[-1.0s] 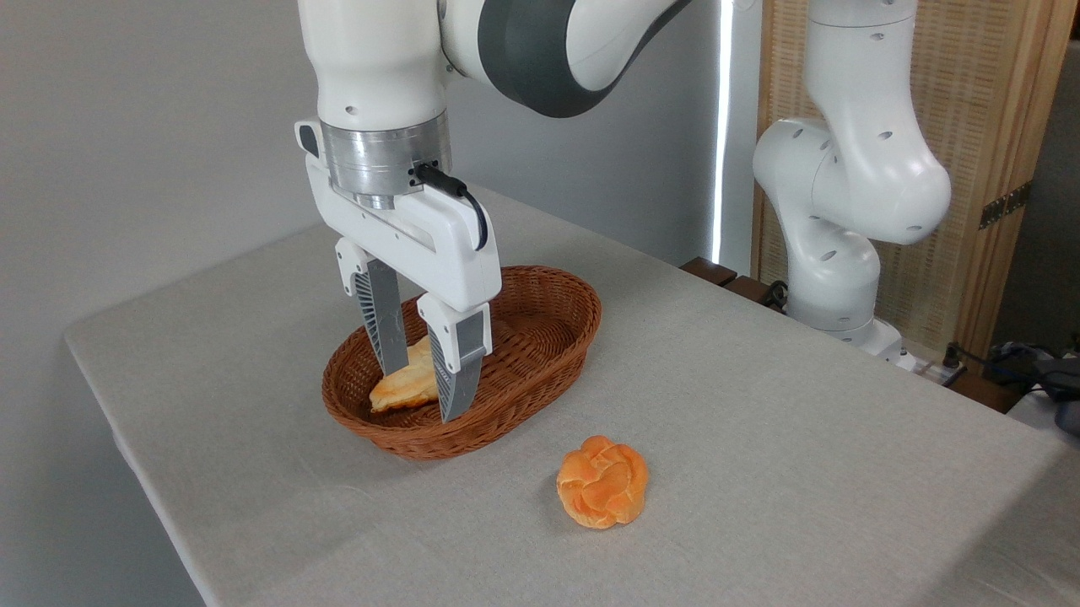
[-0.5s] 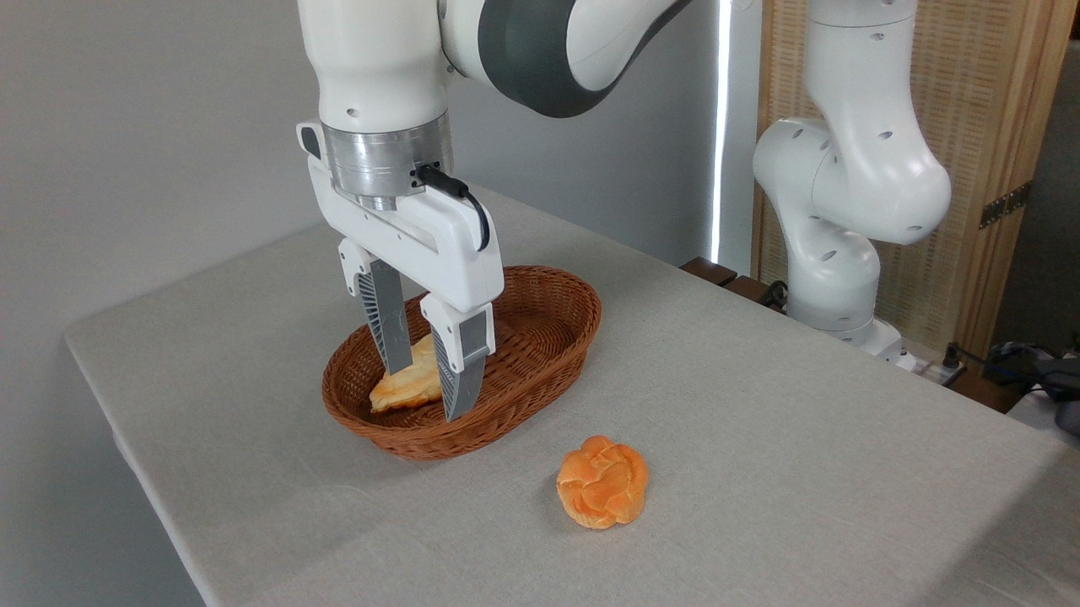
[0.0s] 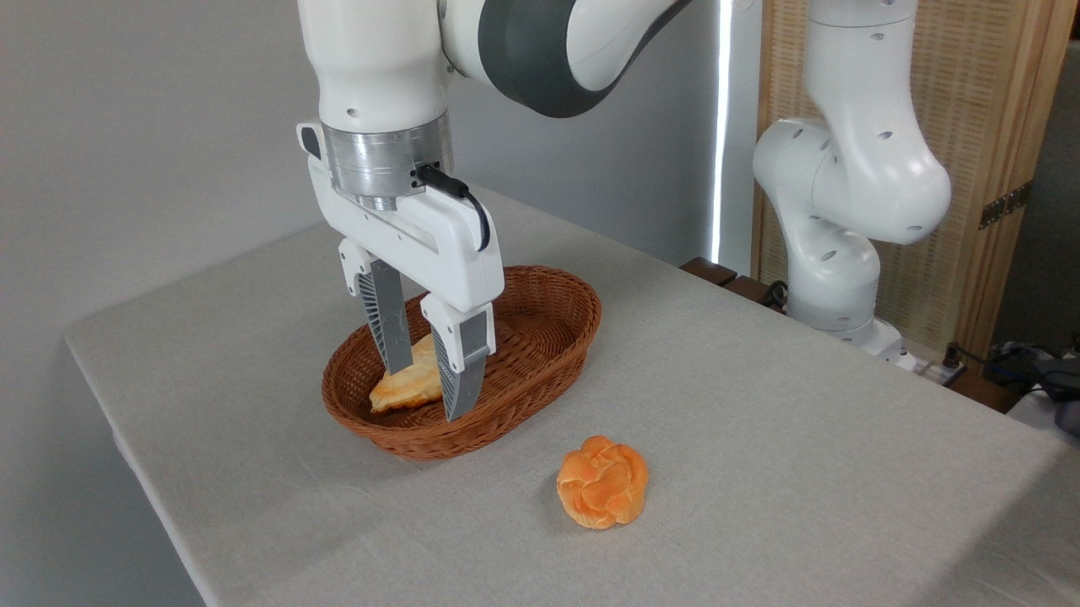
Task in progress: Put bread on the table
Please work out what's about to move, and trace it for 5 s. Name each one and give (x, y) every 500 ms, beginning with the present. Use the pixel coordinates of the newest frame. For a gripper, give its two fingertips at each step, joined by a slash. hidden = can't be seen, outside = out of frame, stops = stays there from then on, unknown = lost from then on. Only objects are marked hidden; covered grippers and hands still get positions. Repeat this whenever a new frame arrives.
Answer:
long pale bread roll: (429, 368) (429, 368) (429, 368) (429, 368) (429, 368) (430, 368) (429, 366) (423, 321) (436, 350) (488, 434) (489, 482)
robot gripper: (400, 369)/(457, 418) (407, 368)/(457, 414) (407, 362)/(455, 404) (405, 356)/(453, 392) (404, 351)/(450, 383) (409, 352)/(448, 381) (408, 349)/(445, 379) (406, 307)/(436, 332) (414, 330)/(458, 357) (457, 414)/(517, 441) (454, 456)/(524, 487)

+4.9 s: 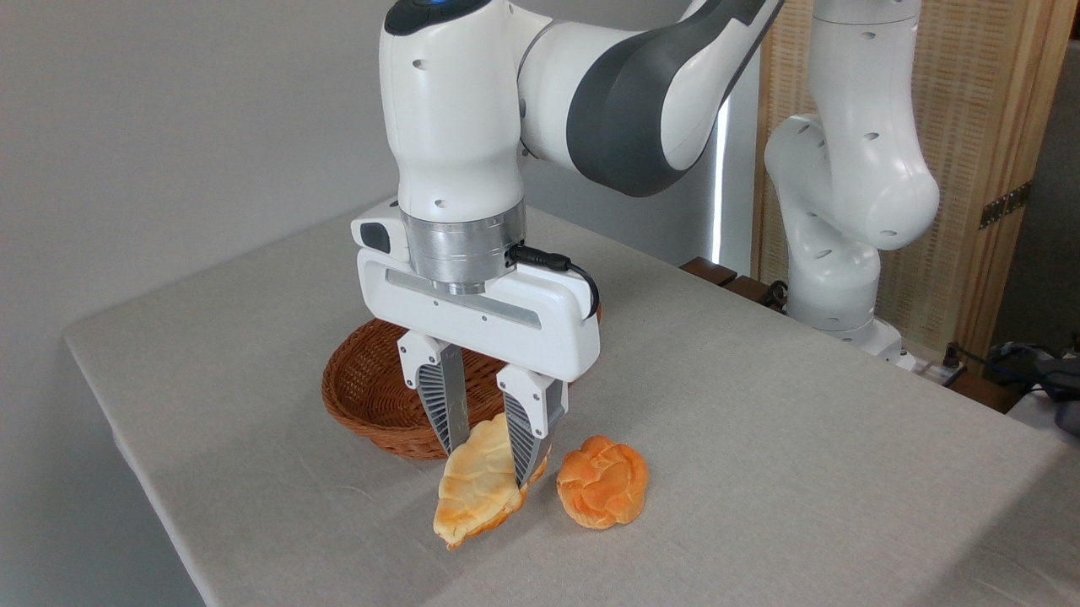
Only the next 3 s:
long pale bread roll: (489, 477) (488, 503) (488, 525) stops
robot gripper: (456, 457)/(525, 487) (446, 451)/(522, 484) (435, 441)/(515, 478) (419, 414)/(491, 454) (403, 387)/(467, 431) (394, 371)/(452, 416) (395, 371)/(452, 416)

